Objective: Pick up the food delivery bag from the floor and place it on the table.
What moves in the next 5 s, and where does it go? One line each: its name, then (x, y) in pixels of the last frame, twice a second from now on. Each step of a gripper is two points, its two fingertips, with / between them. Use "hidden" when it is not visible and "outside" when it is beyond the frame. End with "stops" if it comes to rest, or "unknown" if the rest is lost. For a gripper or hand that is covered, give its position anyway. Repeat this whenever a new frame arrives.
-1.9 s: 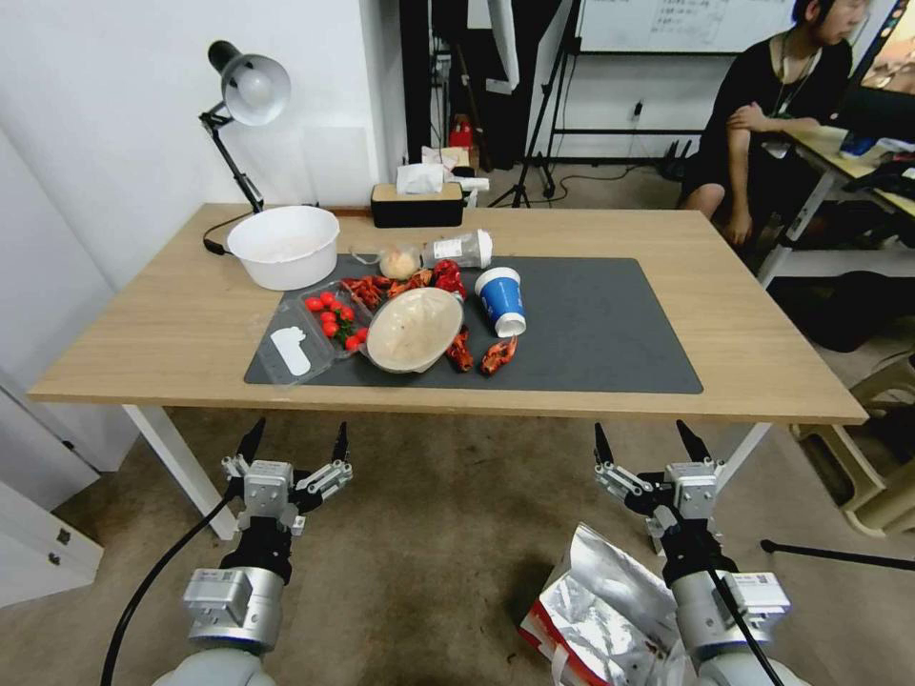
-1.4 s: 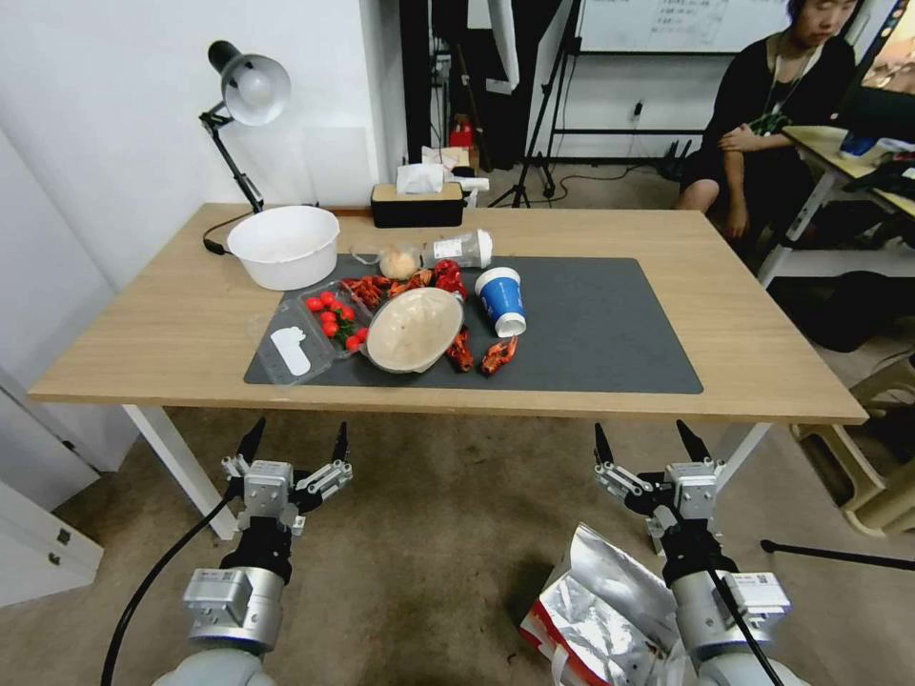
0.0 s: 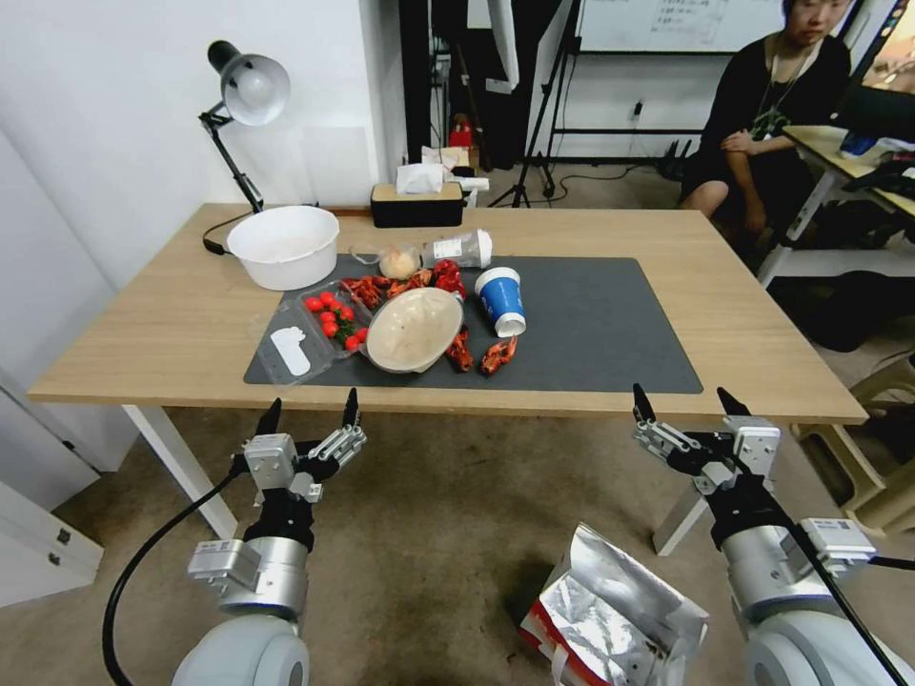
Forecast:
red and white foil-lined delivery bag: (612, 622) (614, 619) (617, 616) (621, 614) (624, 610) (626, 607) (629, 604) (632, 602) (636, 600) (640, 597) (644, 594)

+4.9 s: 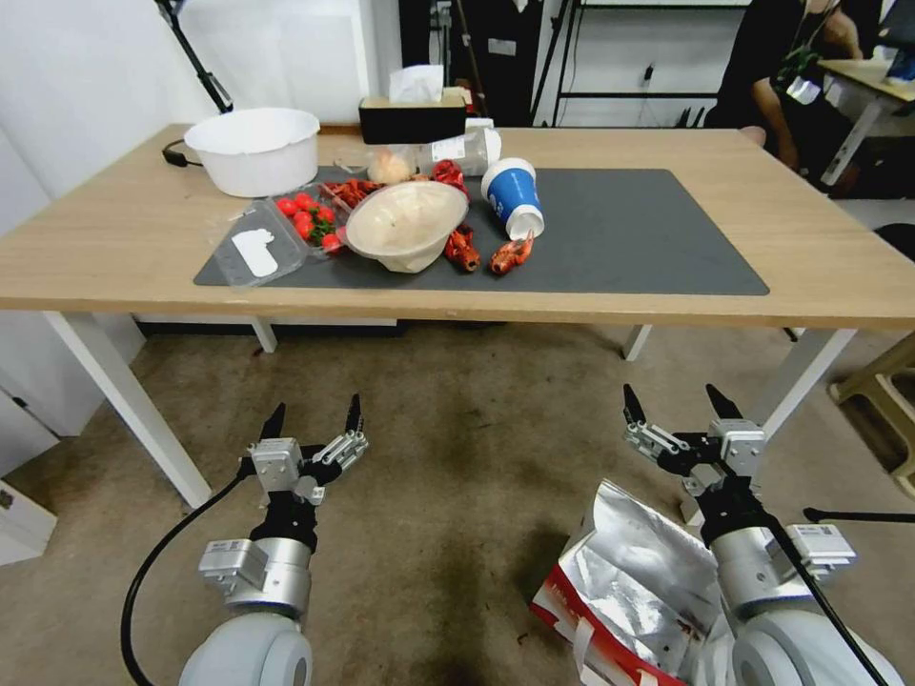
red and white foil-lined delivery bag: (643, 595) (648, 592) (652, 589) (656, 586) (661, 583) (665, 580) (671, 577) (674, 575) stops
robot's right gripper: (708, 387)/(629, 386) (709, 385)/(629, 386) (709, 387)/(629, 387) (709, 387)/(629, 387) (709, 387)/(629, 387) (708, 386)/(628, 387) (708, 386)/(629, 387) (707, 386)/(628, 387) (705, 386)/(626, 387) (697, 387)/(621, 393) (670, 402)/(613, 425)

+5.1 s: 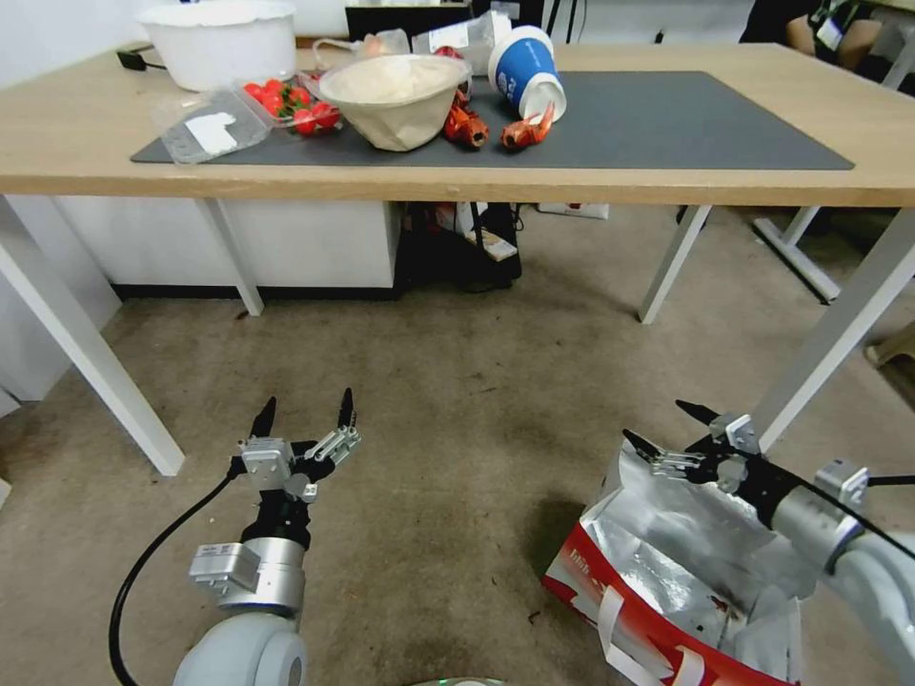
red and white foil-lined delivery bag: (679, 572) (679, 572) (679, 572) (680, 573) (681, 575) (670, 566) (649, 548) (629, 531) (626, 525) (631, 531) (631, 532)
robot's right gripper: (675, 404)/(623, 431) (705, 410)/(664, 449) (688, 431)/(652, 468) (659, 439)/(627, 474) (644, 467)/(633, 478) (647, 463)/(647, 463) (634, 437)/(634, 437) (584, 390)/(584, 391) (582, 393)/(582, 393) (583, 401)/(583, 401) (583, 405)/(583, 405)

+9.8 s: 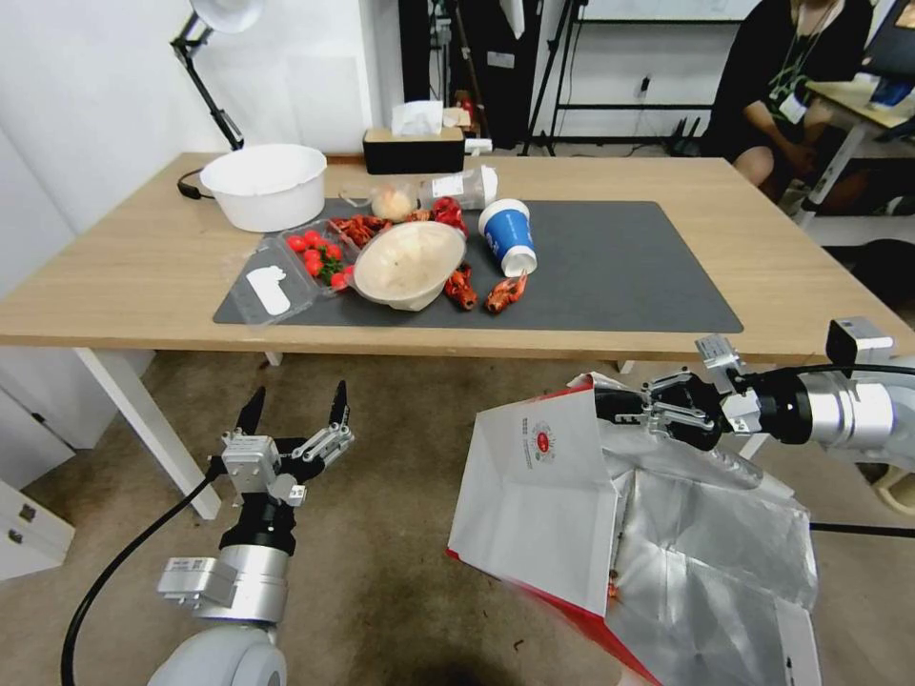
red and white foil-lined delivery bag: (635, 535) (635, 535) (635, 535) (635, 535) (635, 535) (635, 535) (635, 535) (634, 533) (635, 528) (643, 483) (650, 348)
robot's right gripper: (585, 410)/(585, 410) (584, 411)/(584, 411) (585, 410)/(585, 411) (585, 410)/(585, 410) (586, 411)/(586, 411) (586, 410)/(586, 411) (586, 410)/(586, 410) (587, 409)/(587, 409) (585, 407)/(585, 407) (600, 349)/(600, 349) (657, 162)/(657, 162)

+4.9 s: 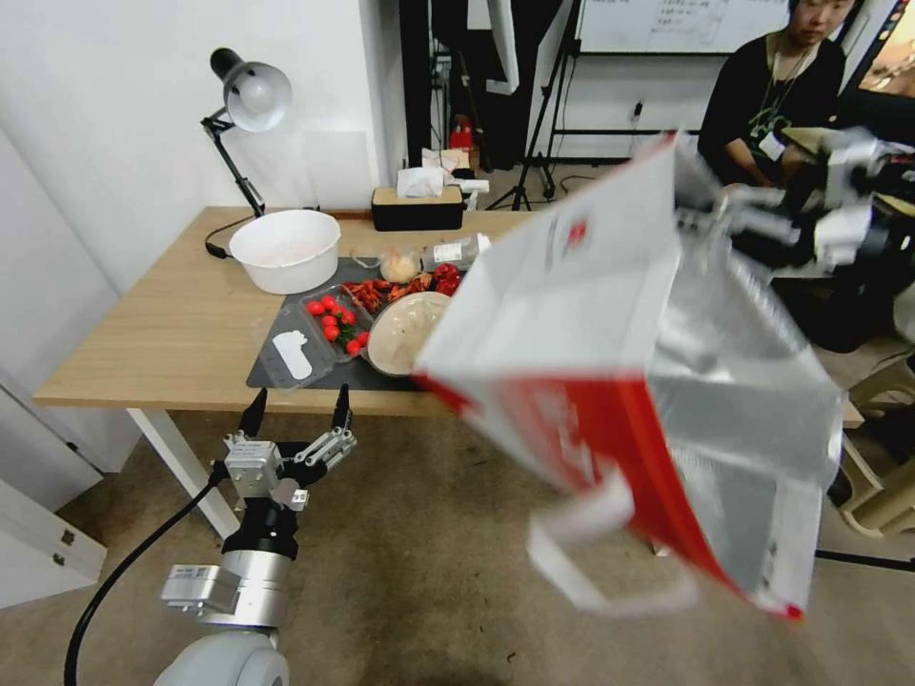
red and white foil-lined delivery bag: (646, 364) (663, 282) (665, 268) (644, 242) (639, 254) (640, 260) (641, 253) (632, 251) (622, 252) stops
robot's left gripper: (270, 390)/(348, 386) (272, 389)/(349, 386) (275, 389)/(353, 387) (281, 391)/(358, 390) (282, 393)/(359, 391) (286, 395)/(361, 394) (287, 396)/(362, 395) (290, 397)/(365, 397) (284, 396)/(360, 395) (279, 398)/(356, 397) (276, 401)/(352, 398)
robot's right gripper: (652, 173)/(652, 173) (701, 99)/(701, 99) (705, 141)/(705, 141) (723, 93)/(723, 93) (708, 173)/(707, 173) (717, 193)/(717, 193) (736, 179)/(724, 176) (776, 160)/(726, 154) (725, 170)/(668, 173) (678, 261)/(614, 293) (704, 330)/(626, 348)

